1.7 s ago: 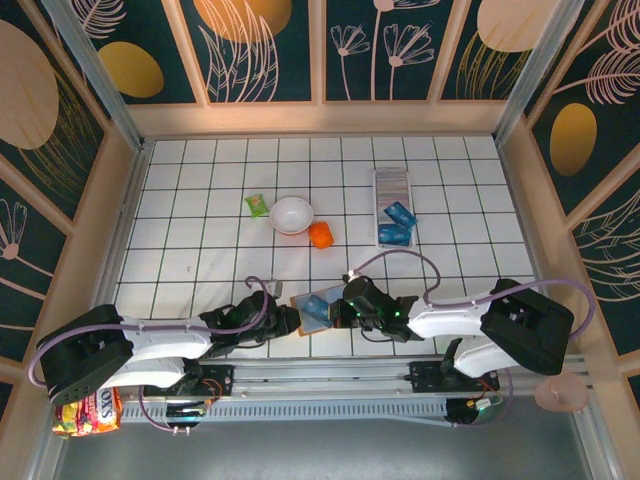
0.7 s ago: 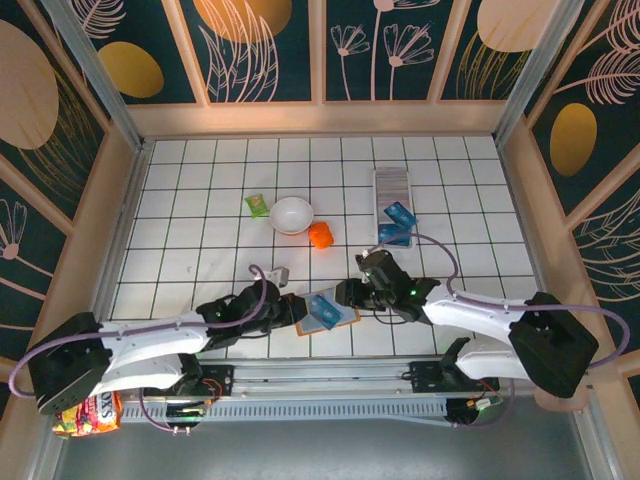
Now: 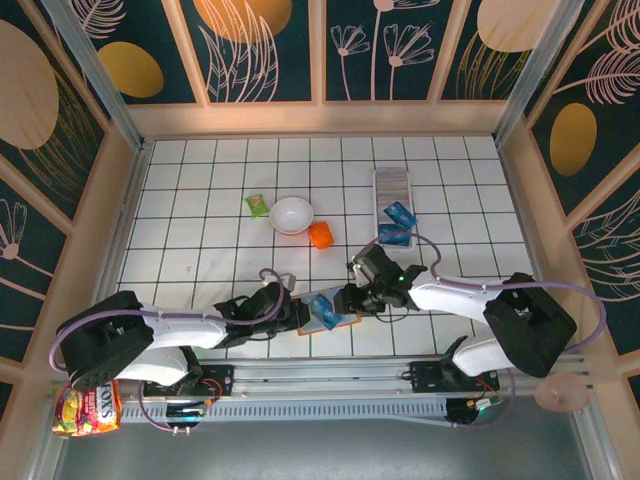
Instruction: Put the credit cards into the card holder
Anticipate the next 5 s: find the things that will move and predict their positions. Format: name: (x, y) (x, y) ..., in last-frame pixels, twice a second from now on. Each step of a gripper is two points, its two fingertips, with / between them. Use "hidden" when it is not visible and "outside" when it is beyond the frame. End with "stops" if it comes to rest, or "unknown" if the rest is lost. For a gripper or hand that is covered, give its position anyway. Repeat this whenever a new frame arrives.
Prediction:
robot's left gripper: (309, 313)/(309, 313) (310, 312)/(310, 312) (310, 312)/(310, 312) (310, 312)/(310, 312) (308, 313)/(308, 313) (308, 313)/(308, 313) (308, 313)/(308, 313) (308, 313)/(308, 313) (308, 313)/(308, 313) (292, 307)/(301, 304) (285, 314)/(292, 312)
robot's right gripper: (336, 309)/(348, 309) (333, 312)/(343, 312) (334, 312)/(344, 312) (332, 312)/(338, 312) (332, 309)/(334, 309) (334, 310)/(334, 310) (336, 311)/(336, 311) (336, 309)/(336, 309) (331, 310)/(331, 310) (331, 312)/(333, 313) (322, 314)/(323, 314)

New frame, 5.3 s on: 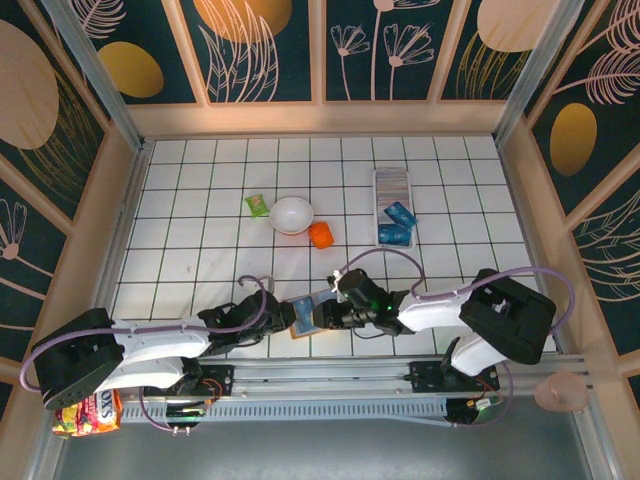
blue credit card: (306, 314) (307, 314) (310, 315) (314, 314) (330, 308) hidden hidden hidden hidden hidden hidden
orange card holder: (317, 312) (319, 312) (322, 312) (326, 311) (335, 309) stops
robot's left gripper: (285, 314)/(293, 312) (286, 313)/(298, 309) (289, 314)/(301, 310) (293, 312)/(304, 307) (319, 299)/(329, 295) (336, 305)/(337, 305) (333, 307)/(333, 307) (330, 304)/(330, 304) (315, 310)/(315, 310) (320, 314)/(320, 314) (325, 315)/(325, 315)
robot's right gripper: (313, 319)/(320, 319) (324, 309)/(332, 308) (352, 290)/(367, 291) (364, 294)/(366, 294) (366, 300)/(366, 300) (360, 299)/(363, 299) (360, 299)/(366, 300) (363, 301)/(363, 301) (363, 301)/(363, 301) (359, 301)/(359, 301) (355, 302)/(355, 302)

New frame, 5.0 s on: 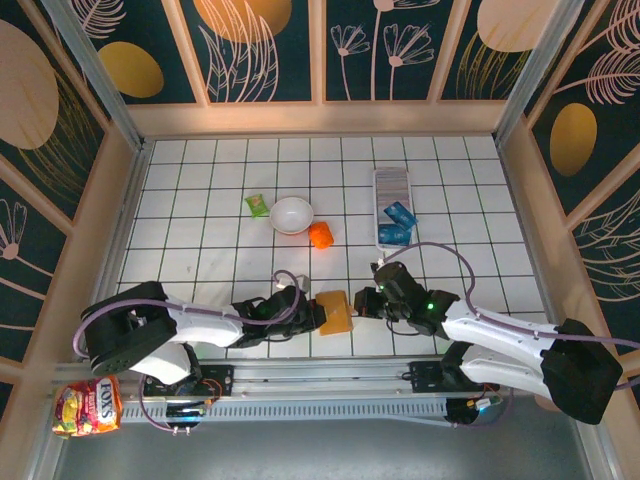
orange card holder: (334, 312) (336, 312) (336, 312) (336, 312) (336, 312) (335, 312) (329, 313) (318, 313) stops
robot's left gripper: (325, 315)/(325, 315) (328, 315)/(328, 315) (328, 315)/(328, 315) (328, 315)/(328, 315) (328, 315)/(328, 315) (328, 315)/(328, 315) (319, 314)/(319, 314) (289, 296)/(289, 296) (257, 286)/(257, 286) (241, 263)/(248, 258) (210, 249)/(240, 230)
robot's right gripper: (355, 302)/(355, 302) (342, 309)/(342, 309) (338, 307)/(338, 307) (340, 306)/(340, 306) (339, 307)/(339, 307) (337, 308)/(337, 308) (330, 311)/(330, 311) (322, 311)/(322, 311) (320, 310)/(320, 310) (305, 302)/(317, 303) (311, 269)/(333, 271)

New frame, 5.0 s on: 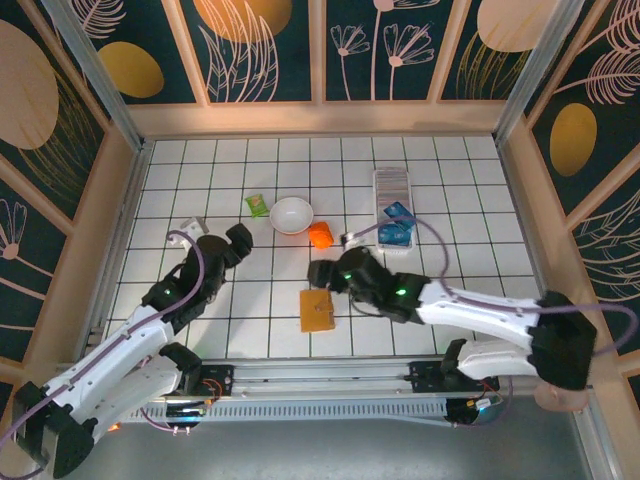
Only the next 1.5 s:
robot's left gripper: (209, 249)/(239, 229) (153, 251)/(186, 231) (158, 237)/(193, 224) (166, 225)/(201, 216)
robot's right gripper: (312, 268)/(335, 269) (421, 221)/(457, 225) (424, 225)/(458, 227) (429, 215)/(463, 218)

